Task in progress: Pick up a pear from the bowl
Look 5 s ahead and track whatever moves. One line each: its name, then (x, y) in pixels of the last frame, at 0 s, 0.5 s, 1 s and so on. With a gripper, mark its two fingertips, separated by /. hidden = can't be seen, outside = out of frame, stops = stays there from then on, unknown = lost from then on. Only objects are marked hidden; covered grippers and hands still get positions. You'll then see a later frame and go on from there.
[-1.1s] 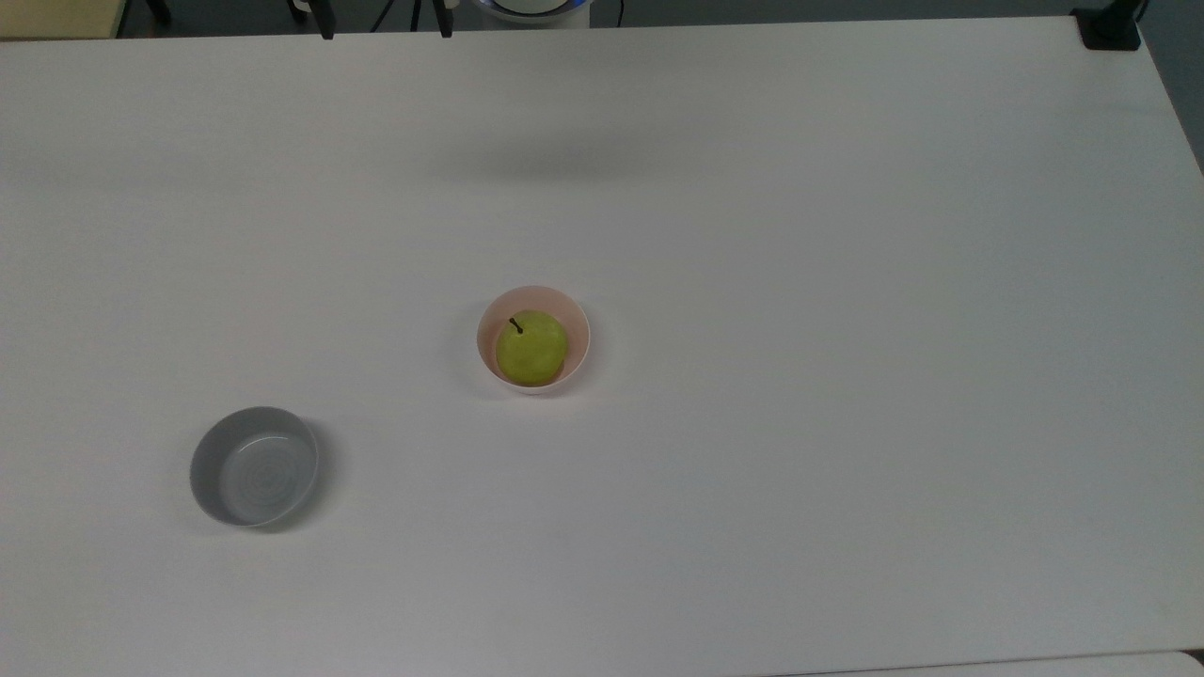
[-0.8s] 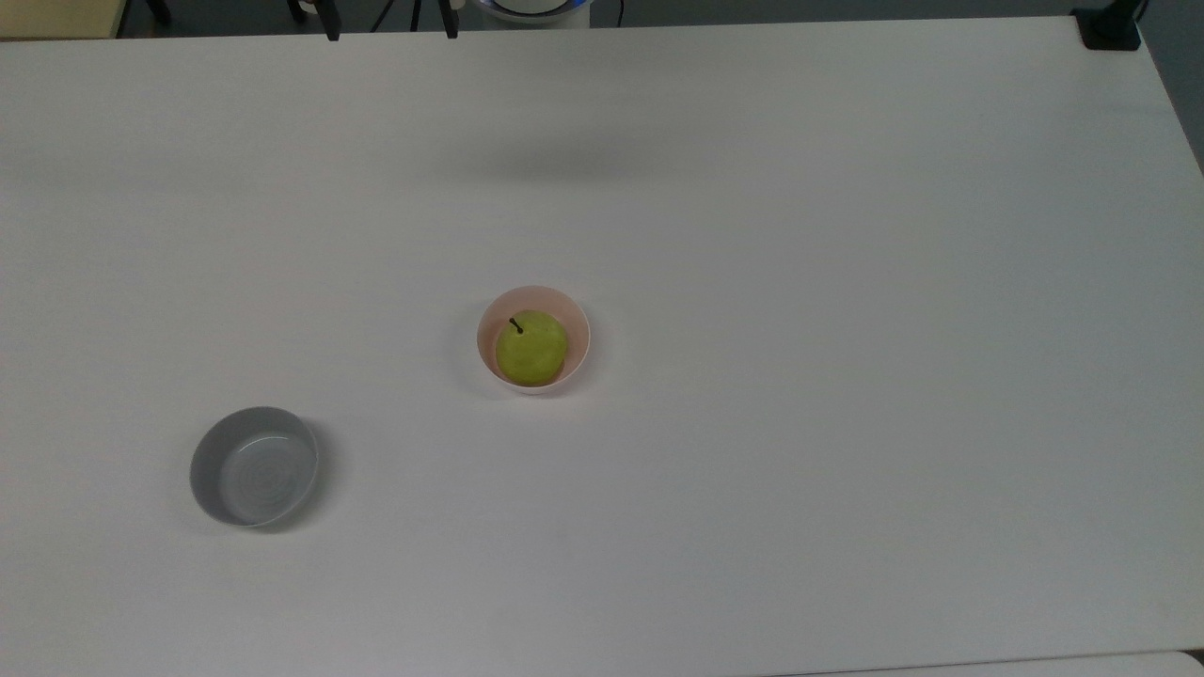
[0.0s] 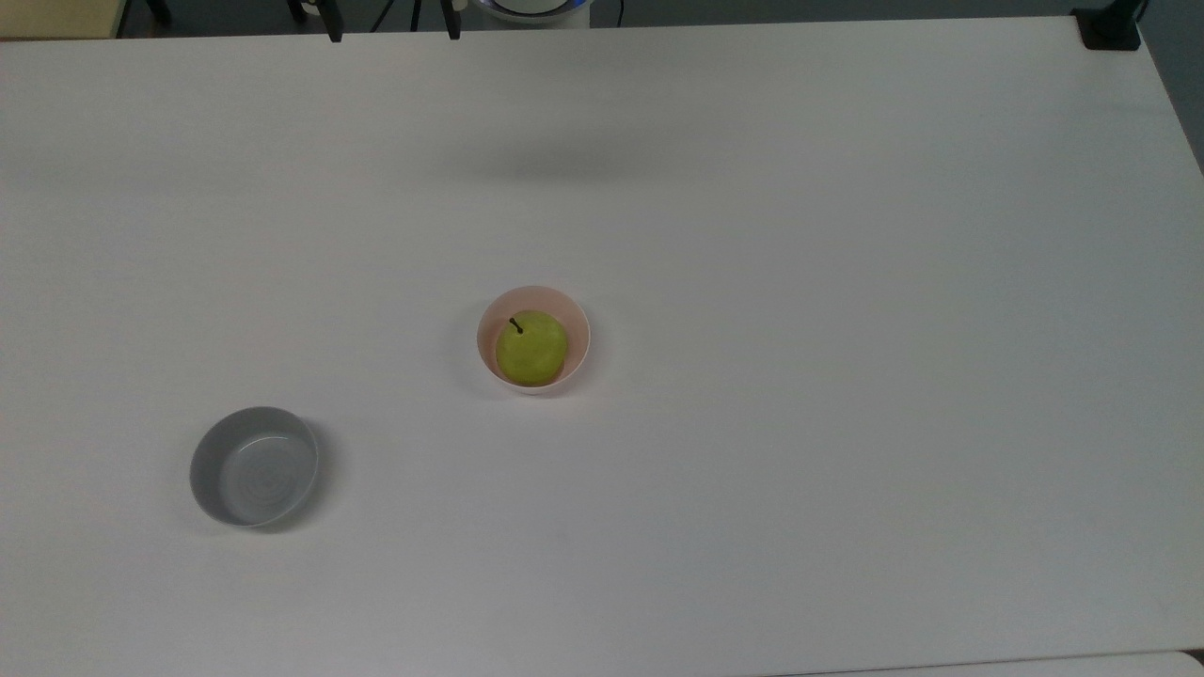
green pear: (532, 348) (532, 348) (532, 348) (532, 348) (532, 348) (532, 348) (526, 349) (511, 312) (492, 223) (443, 146) (343, 158)
gripper: (347, 36)/(454, 34) (355, 84)/(460, 63) (388, 174)/(488, 152) (453, 283)/(547, 266) (474, 338)/(562, 321) (495, 363)/(572, 347) (502, 364)/(560, 353) (484, 320)/(547, 308) (445, 226)/(513, 216) (424, 140)/(490, 129) (296, 134)/(362, 122)

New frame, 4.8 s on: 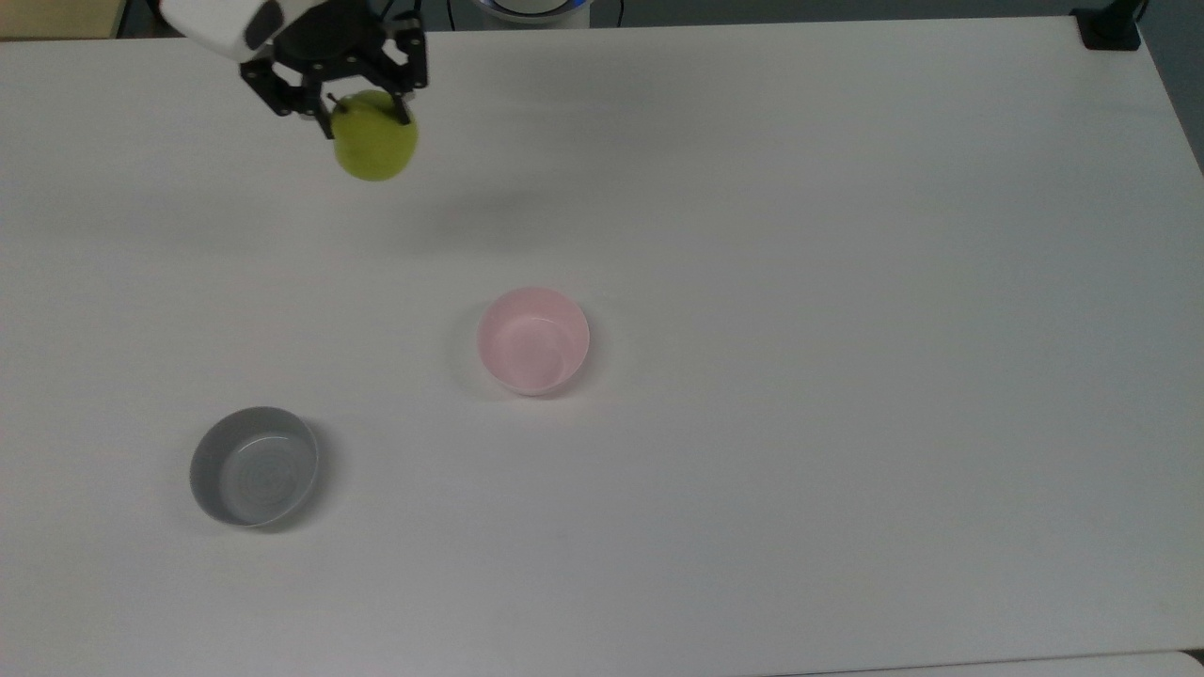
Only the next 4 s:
green pear: (374, 135) (282, 203) (286, 293) (295, 338) stops
gripper: (338, 133)/(404, 122) (246, 193)/(312, 186) (252, 306)/(313, 303) (266, 340)/(325, 336) (239, 328)/(328, 328) (211, 164)/(314, 163) (326, 45)/(433, 46) (343, 71)/(450, 74) (346, 71)/(452, 74)

